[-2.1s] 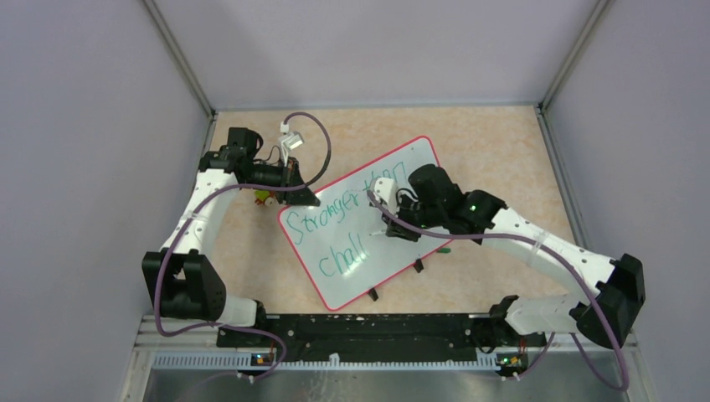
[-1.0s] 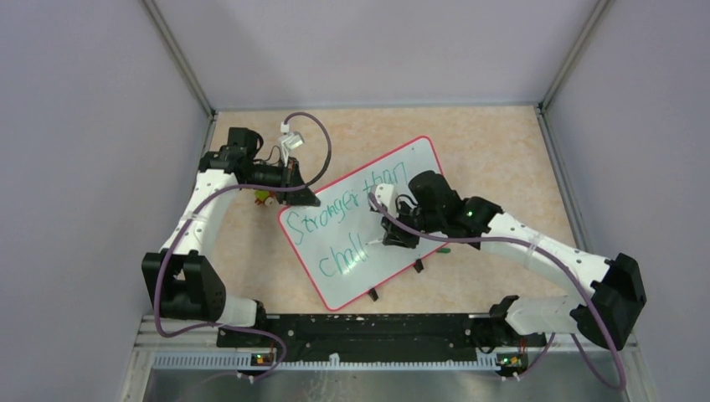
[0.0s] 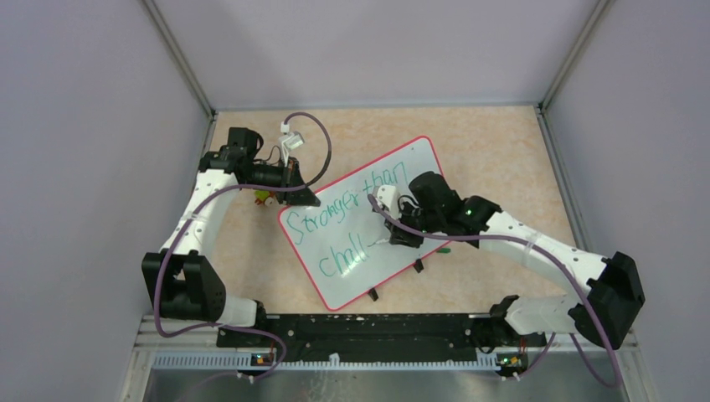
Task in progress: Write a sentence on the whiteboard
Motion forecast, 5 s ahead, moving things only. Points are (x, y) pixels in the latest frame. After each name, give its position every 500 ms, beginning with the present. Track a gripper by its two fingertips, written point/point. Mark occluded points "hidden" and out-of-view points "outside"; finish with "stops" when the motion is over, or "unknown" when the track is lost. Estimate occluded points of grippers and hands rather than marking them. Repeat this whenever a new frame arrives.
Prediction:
white marker pen: (394, 239) (391, 235) (388, 237) (392, 242) (398, 239) (399, 233) (401, 237) (402, 241) (405, 240) stops
robot's right gripper: (391, 238)/(392, 237) (390, 230)/(390, 229) (384, 237)/(384, 235) (388, 247)/(389, 245) (393, 235)/(394, 234) (395, 230)/(395, 229) (398, 241)/(399, 240) (398, 237)/(398, 236) (397, 223)/(398, 222) (403, 227)/(404, 226) (407, 242)/(407, 241)

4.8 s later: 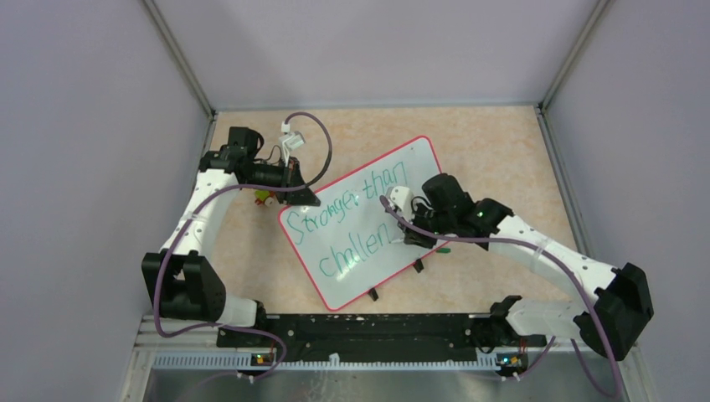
white marker pen: (408, 239) (411, 234) (413, 230) (413, 229) (412, 232) (413, 230) (413, 223) (415, 230) (415, 243) (412, 241) (415, 234)
robot's right gripper: (406, 238)/(406, 237) (407, 241)/(407, 240) (412, 232)/(412, 231) (408, 221)/(409, 220) (405, 226)/(406, 225) (411, 231)/(411, 229) (409, 218)/(409, 217) (412, 228)/(412, 227) (412, 243)/(413, 242) (407, 242)/(407, 241) (417, 230)/(417, 229)

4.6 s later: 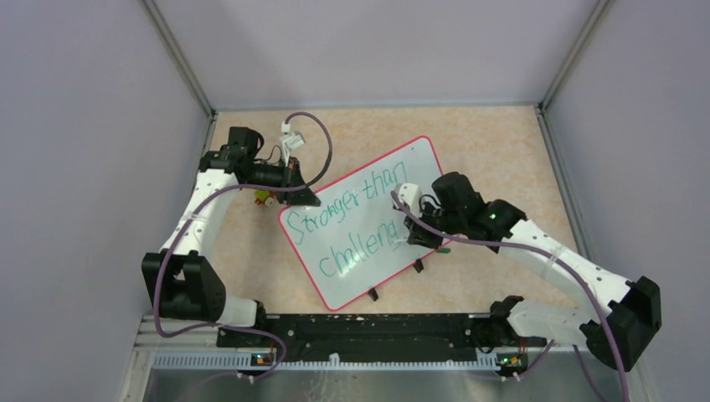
white marker pen: (412, 239) (416, 232) (421, 225) (424, 218) (420, 217) (420, 228) (425, 230) (433, 219) (438, 211) (436, 215) (434, 218)
robot's right gripper: (409, 238)/(410, 237) (416, 230)/(417, 229) (418, 225)/(419, 224) (423, 216)/(424, 215) (417, 217)/(417, 216) (416, 230)/(416, 229) (425, 230)/(425, 229) (430, 216)/(431, 215) (435, 208)/(436, 207) (430, 208)/(430, 207) (427, 218)/(428, 217)

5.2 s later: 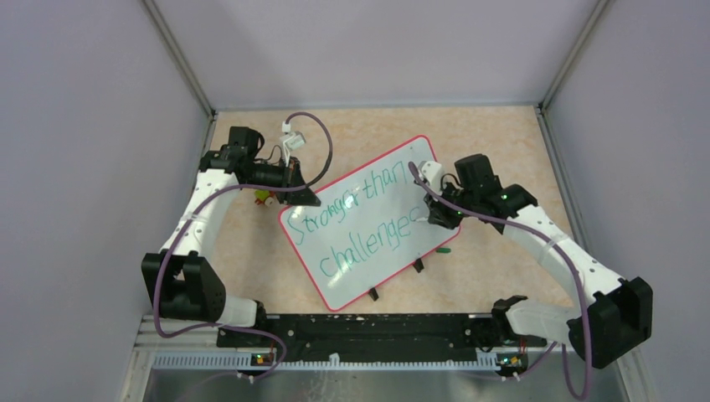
white marker pen: (433, 220) (438, 226) (441, 228) (441, 224) (442, 221) (443, 220) (437, 220) (433, 204) (464, 175) (499, 149) (517, 140)
robot's left gripper: (320, 201)/(320, 202) (320, 201)/(320, 202) (320, 201)/(320, 202) (320, 201)/(320, 202) (320, 201)/(320, 202) (320, 201)/(320, 202) (319, 198)/(321, 200) (314, 185)/(321, 193) (320, 124)/(330, 140) (422, 215)/(422, 230) (446, 249)/(444, 261)
robot's right gripper: (431, 218)/(431, 217) (438, 221)/(439, 220) (434, 231)/(435, 230) (424, 231)/(425, 230) (439, 221)/(440, 220) (442, 219)/(443, 218) (435, 221)/(436, 220) (430, 205)/(431, 204) (471, 164)/(471, 164) (496, 150)/(496, 150) (520, 139)/(521, 139)

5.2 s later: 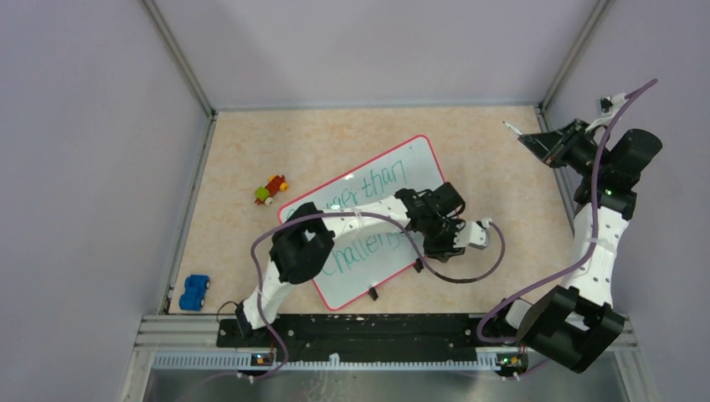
white marker pen: (521, 137) (520, 136) (519, 135) (519, 135) (519, 135) (519, 135) (520, 133) (519, 130) (483, 150) (437, 183) (426, 194)
robot's left gripper: (447, 251)/(445, 262) (449, 247)/(447, 257) (445, 253)/(444, 261) (446, 264)/(445, 269) (441, 258)/(438, 270) (434, 265)/(433, 271) (439, 274)/(438, 277) (446, 255)/(446, 258) (390, 200)/(391, 204) (369, 187)/(370, 191) (372, 196)/(372, 200)
robot's right gripper: (522, 136)/(523, 137) (521, 135)/(521, 136) (521, 135)/(521, 135) (521, 135)/(521, 135) (520, 135)/(521, 136) (520, 136)/(520, 136) (520, 135)/(520, 135) (521, 129)/(522, 129) (478, 148)/(479, 148) (438, 185)/(438, 184) (424, 197)/(424, 196)

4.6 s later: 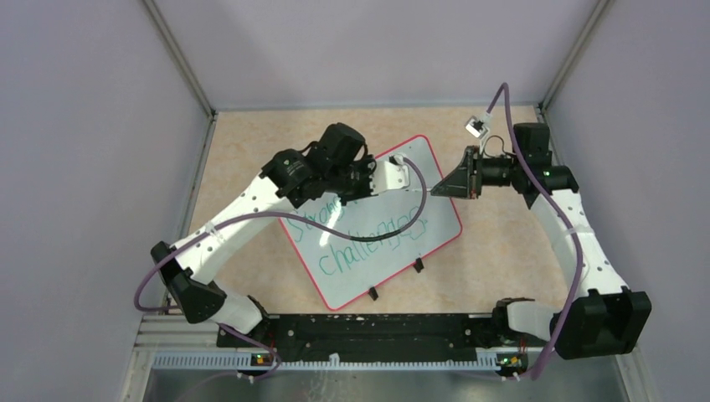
white marker pen: (430, 191) (424, 195) (422, 197) (421, 197) (420, 198) (418, 199) (417, 200) hidden (398, 209) stops
robot's left gripper: (369, 187)/(369, 191) (373, 198)/(373, 201) (378, 201)/(378, 204) (380, 201)/(380, 204) (381, 202)/(381, 206) (381, 203)/(381, 206) (384, 204)/(384, 208) (380, 208)/(380, 211) (384, 185)/(385, 209) (362, 200)/(364, 225) (374, 214)/(375, 222)
robot's right gripper: (432, 190)/(432, 190) (421, 198)/(421, 197) (418, 199)/(418, 199) (416, 200)/(416, 200) (416, 200)/(416, 200) (415, 202)/(415, 201) (409, 203)/(409, 202) (398, 207)/(398, 207) (395, 210)/(395, 210) stops

